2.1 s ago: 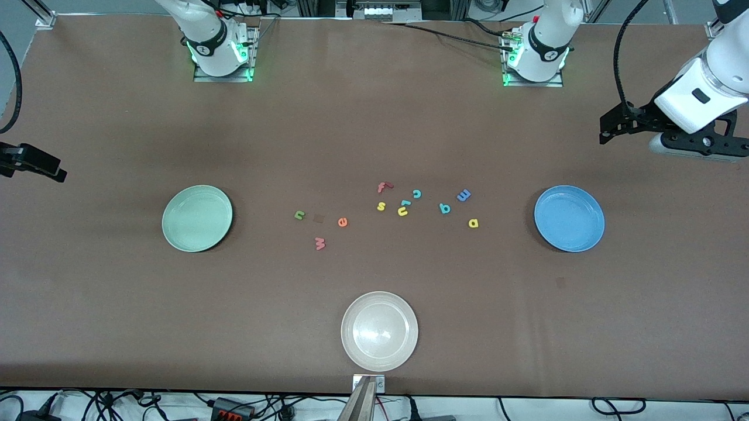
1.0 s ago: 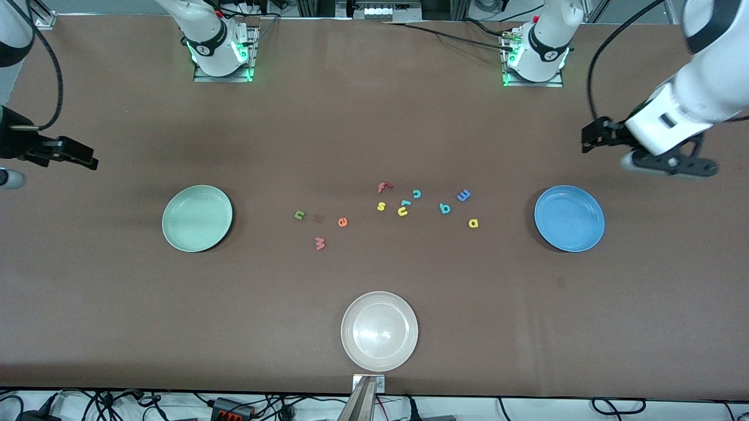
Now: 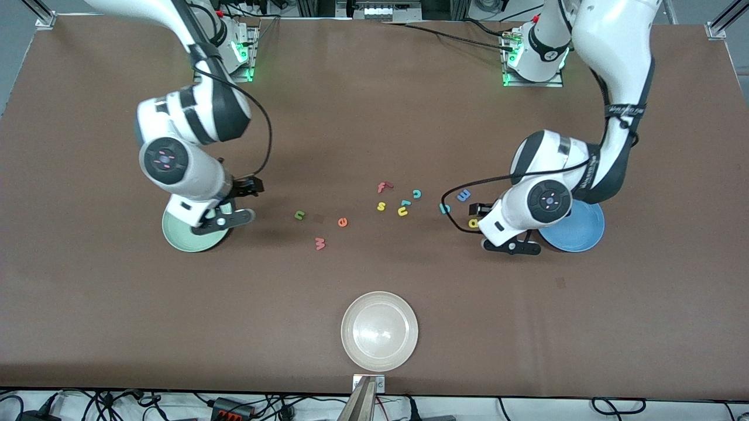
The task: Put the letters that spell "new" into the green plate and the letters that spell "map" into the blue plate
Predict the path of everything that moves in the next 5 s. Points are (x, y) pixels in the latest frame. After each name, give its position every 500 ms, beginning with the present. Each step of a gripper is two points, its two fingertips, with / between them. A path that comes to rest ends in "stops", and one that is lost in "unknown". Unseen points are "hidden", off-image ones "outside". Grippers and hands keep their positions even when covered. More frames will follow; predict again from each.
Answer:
yellow letter a: (473, 223) hidden hidden hidden hidden hidden hidden (554, 220) stops
robot's left gripper: (478, 212)/(512, 215) (463, 223)/(493, 225) (463, 222)/(483, 223) (467, 223)/(476, 223) (499, 218)/(509, 218) (554, 217)/(564, 218) (537, 216)/(562, 222) (474, 209)/(505, 215) (430, 214)/(459, 209) (436, 213)/(455, 209) (440, 210)/(449, 209)
robot's right gripper: (219, 202)/(254, 193) (246, 211)/(273, 193) (269, 214)/(290, 191) (284, 221)/(301, 203) (290, 221)/(303, 207) (295, 220)/(306, 207) (295, 220)/(305, 208) (297, 218)/(303, 212) (263, 217)/(269, 210) (190, 210)/(198, 205) (197, 216)/(205, 212)

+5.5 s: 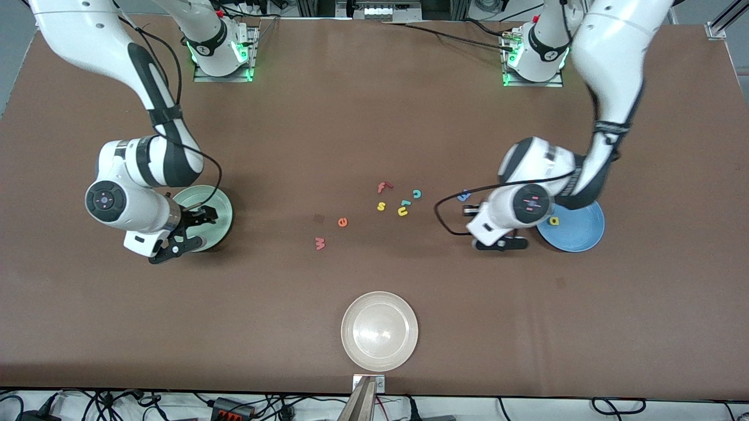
robot's left gripper: (474, 212)/(484, 211) (541, 213)/(551, 214) (561, 206)/(571, 207) (535, 203)/(566, 209) (476, 190)/(507, 200) (455, 185)/(479, 203) (455, 183)/(473, 202) (457, 190)/(467, 200) (468, 195)/(475, 200) (531, 208)/(539, 213) (566, 211)/(577, 218)
robot's right gripper: (184, 231)/(212, 221) (239, 234)/(272, 226) (288, 236)/(317, 234) (307, 235)/(329, 234) (309, 241)/(328, 240) (310, 245)/(329, 244) (316, 246)/(325, 245) (295, 240)/(304, 239) (221, 226)/(230, 224) (215, 202)/(224, 201) (209, 210)/(218, 209)

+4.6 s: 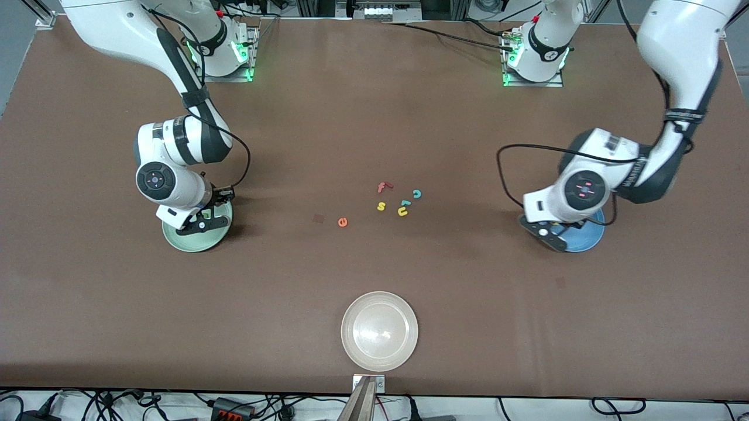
robot's left gripper: (549, 211)/(558, 216) (563, 210)/(580, 220) (563, 211)/(594, 228) (588, 188)/(627, 205) (616, 167)/(661, 174) (622, 163)/(666, 162) (622, 153)/(667, 156) stops
robot's right gripper: (216, 202)/(225, 200) (206, 212)/(215, 211) (208, 214)/(218, 212) (199, 228)/(231, 221) (278, 223)/(310, 215) (316, 218)/(347, 214) (325, 221)/(351, 219) (330, 223)/(353, 223) (336, 225)/(350, 224) (333, 228)/(342, 228) (231, 233)/(241, 232)

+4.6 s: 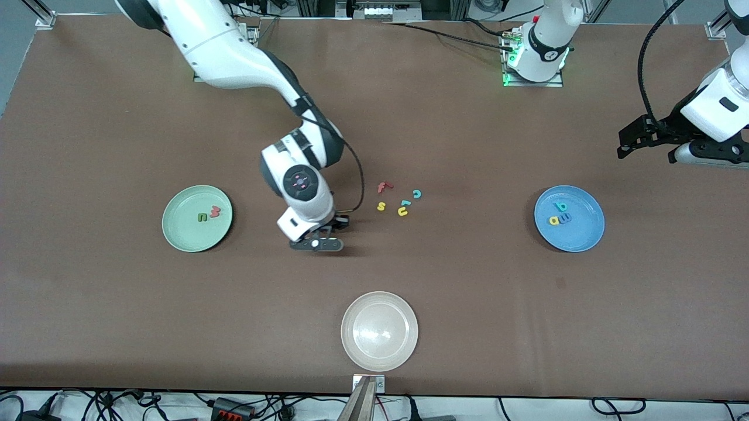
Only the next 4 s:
robot's right gripper: (325, 229)/(334, 230) (220, 233)/(231, 231) (181, 226)/(190, 223) (186, 223)/(195, 221) (178, 220)/(193, 217) (130, 220)/(166, 216) (62, 190)/(104, 195) (9, 169)/(56, 176) (9, 162)/(57, 167)

